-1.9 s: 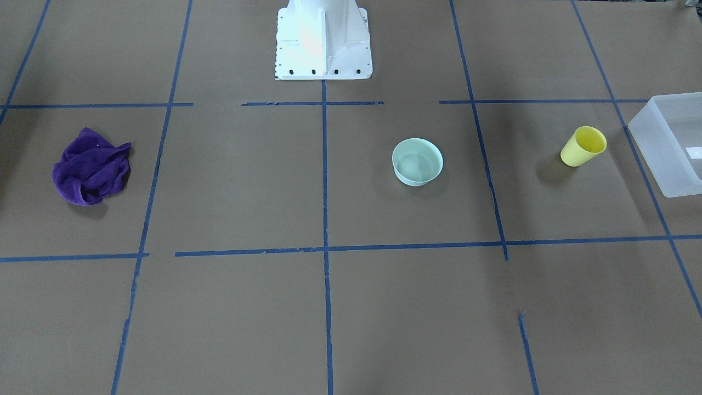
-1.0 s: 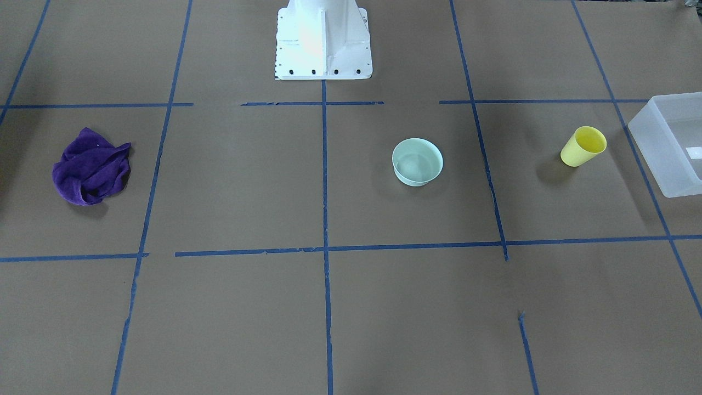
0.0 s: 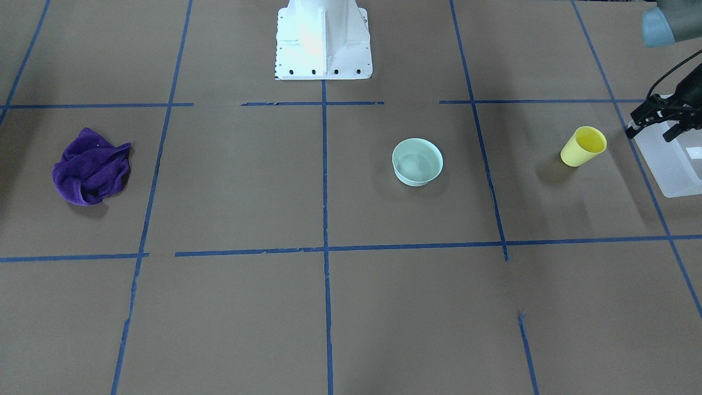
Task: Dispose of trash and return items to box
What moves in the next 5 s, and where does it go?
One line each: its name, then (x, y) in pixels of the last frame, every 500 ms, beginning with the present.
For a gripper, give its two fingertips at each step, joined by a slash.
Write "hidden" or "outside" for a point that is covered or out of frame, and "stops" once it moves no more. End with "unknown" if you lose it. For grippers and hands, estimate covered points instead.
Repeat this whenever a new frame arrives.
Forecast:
yellow cup: (582, 147) (582, 147) (582, 147) (582, 147) (582, 147) (582, 147) (582, 146) (582, 144) (582, 140) (582, 137) (623, 138)
robot's left gripper: (661, 140)/(627, 136) (639, 141)/(606, 138) (621, 143)/(589, 141) (616, 145)/(585, 143) (609, 146)/(586, 145) (599, 147)/(591, 147) (594, 146)/(593, 146) (592, 142)/(591, 142) (592, 137)/(591, 137) (608, 138)/(607, 138) (640, 139)/(639, 139)
robot's right gripper: outside outside outside outside outside outside outside outside outside (53, 175)/(15, 178) (86, 171)/(49, 175)

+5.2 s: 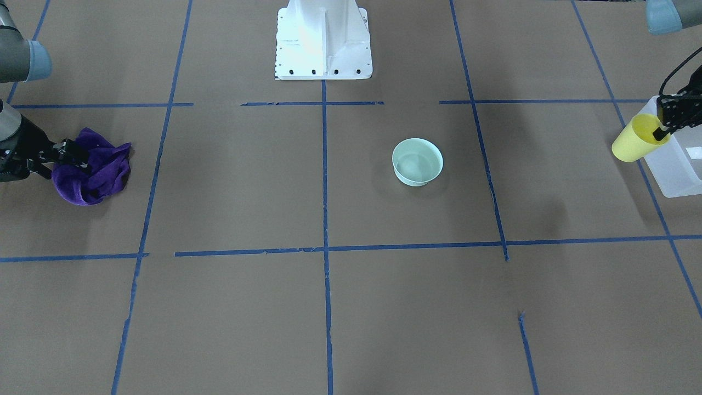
yellow cup: (638, 138) (662, 138) (686, 140) (696, 142) (700, 142) (698, 142) (696, 142) (690, 142) (683, 144) stops
purple cloth: (91, 168) (91, 168) (94, 167) (81, 169) (73, 170) hidden hidden hidden hidden hidden hidden
robot's left gripper: (653, 139)/(652, 139) (683, 140)/(682, 140) outside outside outside outside outside outside outside/(694, 138) outside/(700, 129) outside
robot's right gripper: (91, 168)/(55, 173) (97, 165)/(64, 170) (85, 162)/(77, 163) (66, 153)/(63, 153) (37, 152)/(33, 152) (6, 149)/(2, 149) outside outside outside outside outside

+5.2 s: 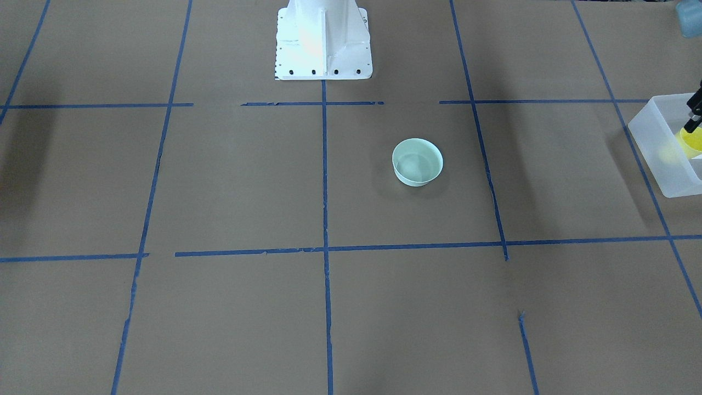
pale green bowl: (417, 162) (417, 162) (417, 162) (417, 162) (417, 162) (417, 162) (417, 158) (417, 153) (429, 153) (462, 161) hidden
robot's left gripper: outside/(687, 133) (648, 157)/(610, 147) (591, 164)/(556, 154) (530, 161)/(497, 154) (484, 157)/(452, 154) (450, 157)/(421, 158) (446, 160)/(421, 161) (434, 159)/(433, 159) (450, 150)/(449, 150) (502, 165)/(501, 165) (554, 171)/(552, 171)

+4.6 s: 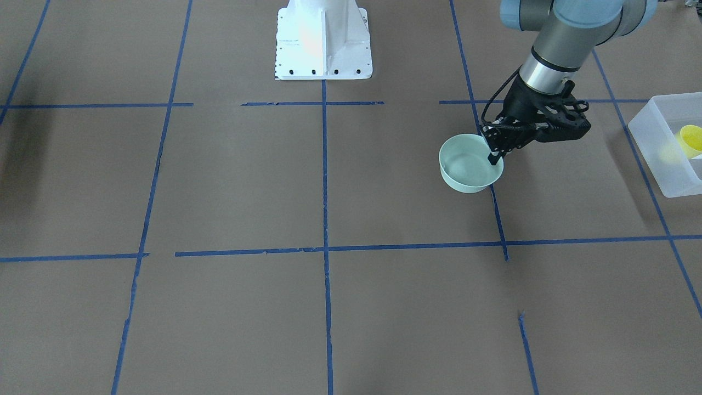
robot's left gripper: (516, 167)/(515, 168) (573, 171)/(571, 171) (688, 168)/(687, 168) outside outside outside outside outside outside outside outside

